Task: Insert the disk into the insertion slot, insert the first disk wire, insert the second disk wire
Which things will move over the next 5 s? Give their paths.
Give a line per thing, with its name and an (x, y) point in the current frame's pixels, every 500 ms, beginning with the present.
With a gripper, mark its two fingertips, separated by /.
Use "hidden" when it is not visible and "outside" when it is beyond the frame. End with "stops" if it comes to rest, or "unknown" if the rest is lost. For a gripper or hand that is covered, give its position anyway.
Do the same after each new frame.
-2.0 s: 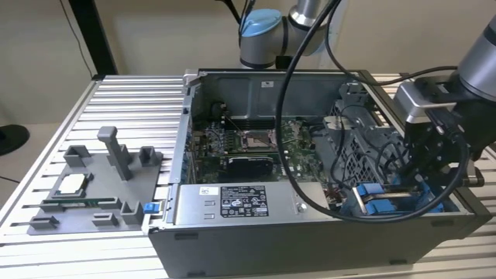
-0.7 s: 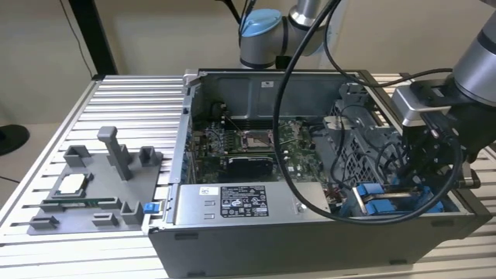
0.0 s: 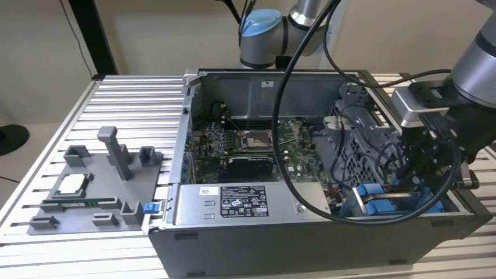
gripper: (404, 181)/(404, 181) (404, 182)/(404, 182) (399, 173)/(409, 192) (394, 157)/(420, 204) (399, 149)/(426, 197) (405, 141)/(434, 189) (414, 138)/(444, 186) (423, 136)/(454, 184) (423, 130)/(451, 178) (423, 131)/(449, 181) (423, 132)/(449, 182)

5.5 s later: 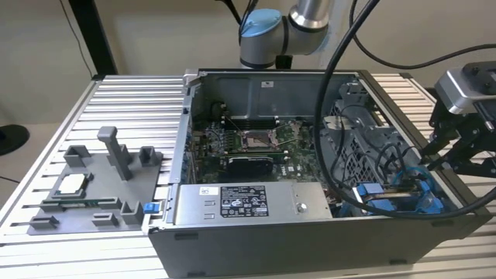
black disk cable: (403, 155) (403, 155) (403, 155) (403, 155) (403, 155) (403, 154) (403, 154) (403, 153) (401, 151) (398, 149) (394, 148)
gripper: (424, 132)/(448, 182) (424, 131)/(447, 182) (424, 130)/(445, 182) (424, 130)/(442, 182) (423, 130)/(441, 182) (422, 129)/(440, 181) (425, 157)/(425, 157) (425, 156)/(425, 156) (426, 152)/(426, 152) (419, 151)/(419, 151) (414, 151)/(414, 151)

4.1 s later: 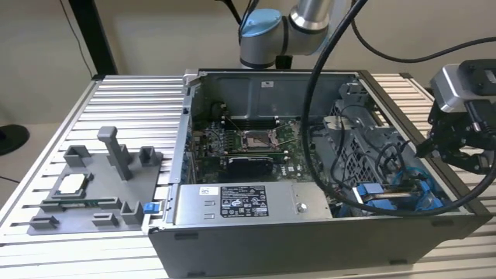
black disk cable: (401, 150) (397, 149) (393, 148) (391, 149) (388, 151) (386, 153) (384, 155) (383, 156) (382, 158) stops
gripper: (425, 152)/(425, 152) (418, 151)/(418, 151) (413, 151)/(413, 151) (410, 150)/(410, 150) (408, 157)/(408, 157) (404, 160)/(404, 160) (398, 158)/(398, 158) (399, 164)/(399, 164) (392, 163)/(392, 163) (394, 165)/(394, 165) (396, 166)/(396, 166)

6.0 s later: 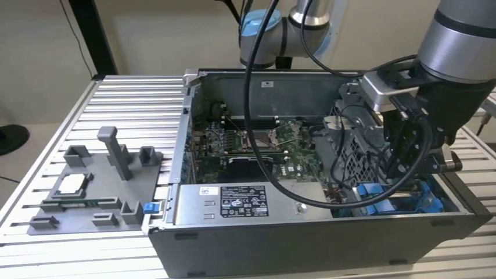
gripper: (392, 172)/(392, 172) (393, 174)/(393, 174) (397, 177)/(397, 177) (402, 177)/(402, 177) (401, 178)/(401, 178) (400, 179)/(400, 179) stops

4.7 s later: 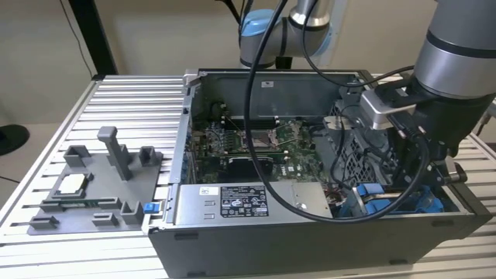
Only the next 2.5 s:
gripper: (400, 181)/(400, 181) (397, 183)/(397, 183) (384, 158)/(415, 203) (388, 152)/(420, 197) (394, 141)/(429, 187) (398, 137)/(434, 182)

